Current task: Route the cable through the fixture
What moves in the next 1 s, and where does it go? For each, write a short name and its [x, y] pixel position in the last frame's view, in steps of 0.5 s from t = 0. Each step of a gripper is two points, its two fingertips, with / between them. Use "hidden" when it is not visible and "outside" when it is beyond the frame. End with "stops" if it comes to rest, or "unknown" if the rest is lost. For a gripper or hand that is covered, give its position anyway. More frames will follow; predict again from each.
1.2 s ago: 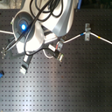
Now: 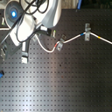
robot's right gripper: [34, 33]/[35, 32] [34, 29]/[35, 28] [34, 27]/[35, 26]

